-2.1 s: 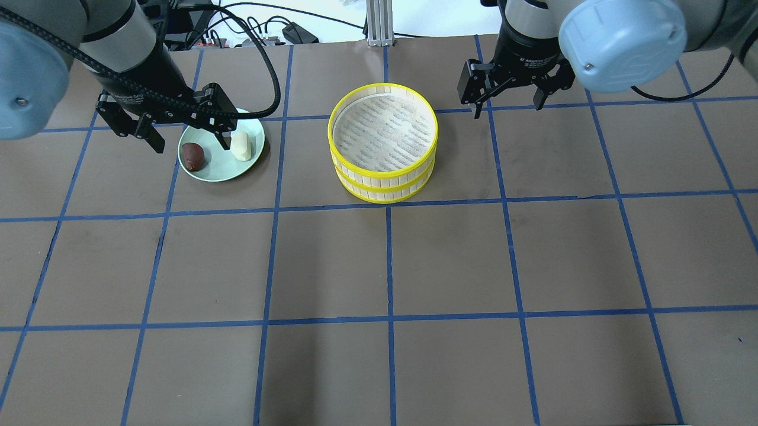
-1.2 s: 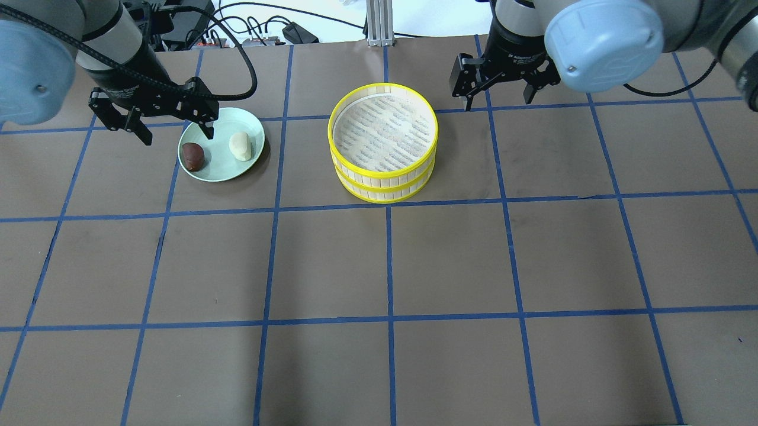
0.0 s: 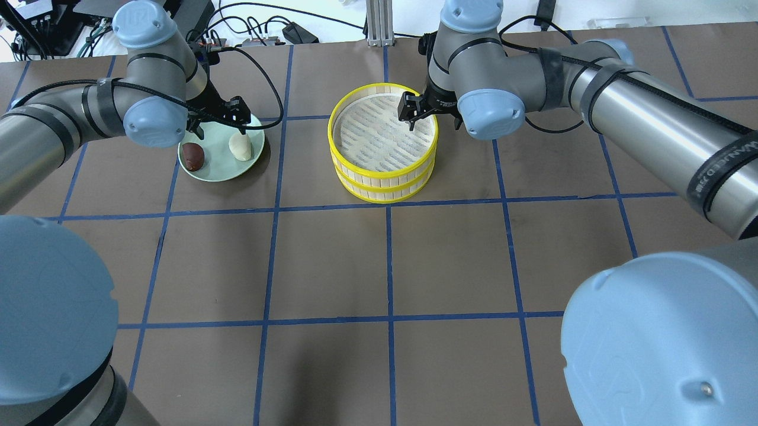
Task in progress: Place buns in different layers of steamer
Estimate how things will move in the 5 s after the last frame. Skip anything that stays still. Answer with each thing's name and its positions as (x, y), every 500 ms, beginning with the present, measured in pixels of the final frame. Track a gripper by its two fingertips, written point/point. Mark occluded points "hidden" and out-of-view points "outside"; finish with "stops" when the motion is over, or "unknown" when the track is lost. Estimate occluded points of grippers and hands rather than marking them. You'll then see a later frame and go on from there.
white bun: (240, 146) (240, 146) (239, 146) (234, 143) (246, 129) (308, 128) (359, 138) (360, 140) (360, 142) (350, 146) (349, 147)
yellow-rimmed steamer tier with white liner: (383, 135) (383, 136) (386, 136) (402, 121) (457, 102) (534, 92) (569, 95) (571, 97) (571, 98) (554, 93) (479, 91)
robot's left gripper: (207, 138)/(245, 133) (215, 145)/(251, 140) (223, 150)/(256, 144) (233, 146)/(244, 144) (236, 126)/(244, 124) (314, 128)/(319, 126) (374, 138)/(379, 137) (374, 144)/(394, 140) (360, 140)/(400, 131) (330, 129)/(372, 125) (232, 115)/(276, 115)
robot's right gripper: (413, 131)/(453, 131) (424, 137)/(445, 137) (435, 138)/(439, 137) (447, 119)/(451, 119) (514, 94)/(518, 94) (597, 84)/(602, 84) (626, 88)/(630, 87) (627, 90)/(631, 89) (627, 90)/(631, 90) (614, 86)/(618, 86) (538, 91)/(542, 91)

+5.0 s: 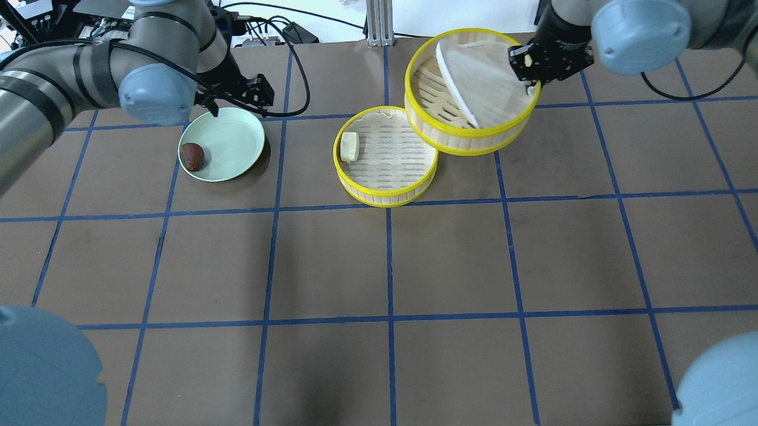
brown bun: (193, 156) (193, 156) (193, 156) (193, 156) (193, 156) (193, 156) (193, 156) (194, 157) (191, 148) (183, 141) (175, 135)
yellow-rimmed steamer tier with white liner: (473, 91) (414, 102) (393, 119) (384, 133) stops
robot's left gripper: (224, 114)/(268, 114) (157, 128)/(201, 132) (166, 146)/(207, 148) (175, 154)/(215, 151) (181, 158)/(214, 155) (183, 158)/(209, 156) (184, 159)/(208, 156) (190, 158)/(204, 157) (191, 148)/(196, 147) (188, 143)/(193, 143) (179, 136)/(184, 136)
robot's right gripper: (529, 92)/(534, 92) (453, 114)/(457, 114) (433, 135)/(437, 136) (434, 143)/(438, 143) stops

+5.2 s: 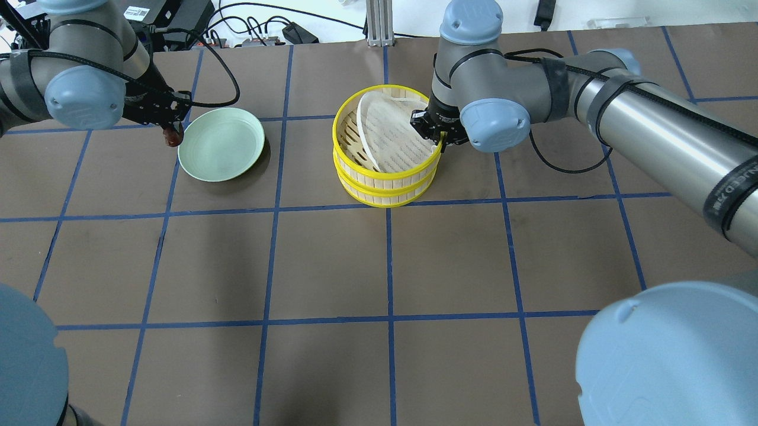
brown bun: (172, 133) (188, 121) (192, 123) (192, 124) (192, 125) (193, 125) (193, 125) (193, 126) (193, 127) (212, 119) (273, 113)
robot's left gripper: (174, 132)/(178, 131) (188, 119)/(193, 119) (192, 120)/(197, 120) (192, 122)/(197, 122) (192, 123)/(197, 123) (192, 124)/(197, 123) (192, 124)/(197, 123) (193, 125)/(198, 124) (193, 124)/(198, 124) (205, 117)/(210, 117) (272, 109)/(277, 108)
robot's right gripper: (437, 149)/(441, 149) (437, 147)/(441, 148) (437, 146)/(441, 147) (434, 148)/(438, 149) (435, 148)/(438, 149) (435, 150)/(438, 150) (434, 151)/(438, 151) (432, 151)/(440, 153) (430, 140)/(444, 143) (473, 113)/(495, 116) (530, 102)/(561, 101)

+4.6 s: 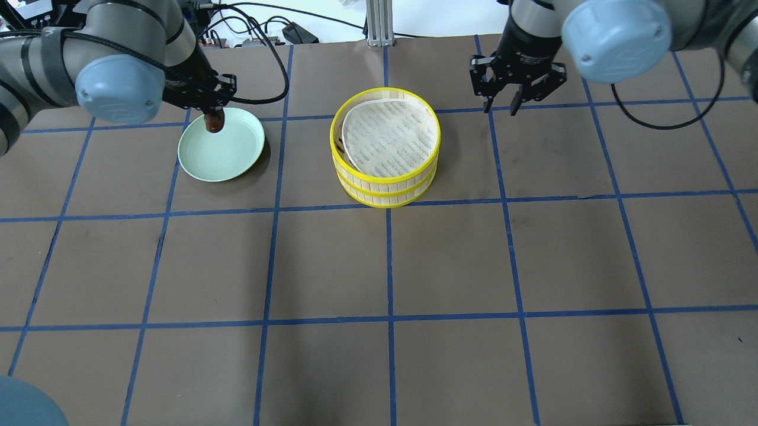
brown bun: (214, 118) (280, 113) (353, 119) (360, 126) (363, 129) (366, 133) (372, 144) stops
robot's left gripper: (209, 117)/(214, 116) (280, 109)/(285, 108) (352, 114)/(357, 114) (359, 121)/(365, 121) (346, 131)/(369, 129) (329, 134)/(373, 129) (323, 133)/(367, 128) (278, 128)/(326, 120) (191, 135)/(247, 122) (162, 138)/(220, 127) (167, 143)/(225, 133)
robot's right gripper: (481, 111)/(504, 114) (531, 102)/(565, 101) (524, 98)/(581, 95) (524, 95)/(581, 92) (522, 99)/(579, 96) (521, 100)/(578, 97) (521, 101)/(577, 98) (521, 102)/(577, 99) (521, 101)/(577, 98) (518, 94)/(576, 90) (516, 94)/(575, 89)

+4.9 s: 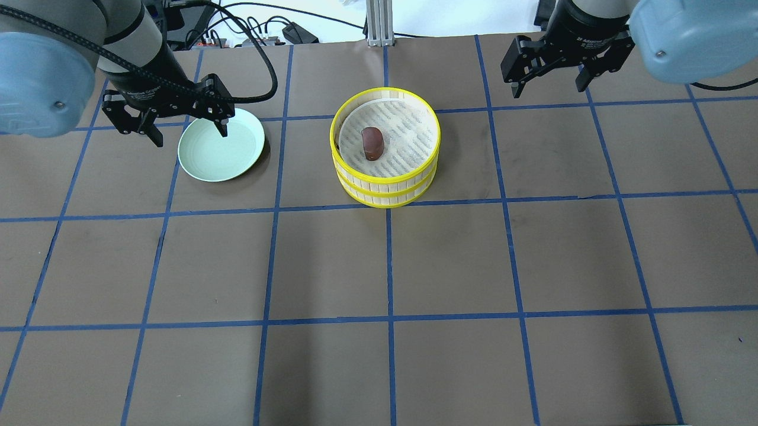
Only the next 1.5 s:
robot's left gripper: (165, 143)/(224, 133) (179, 147)/(237, 135) stops

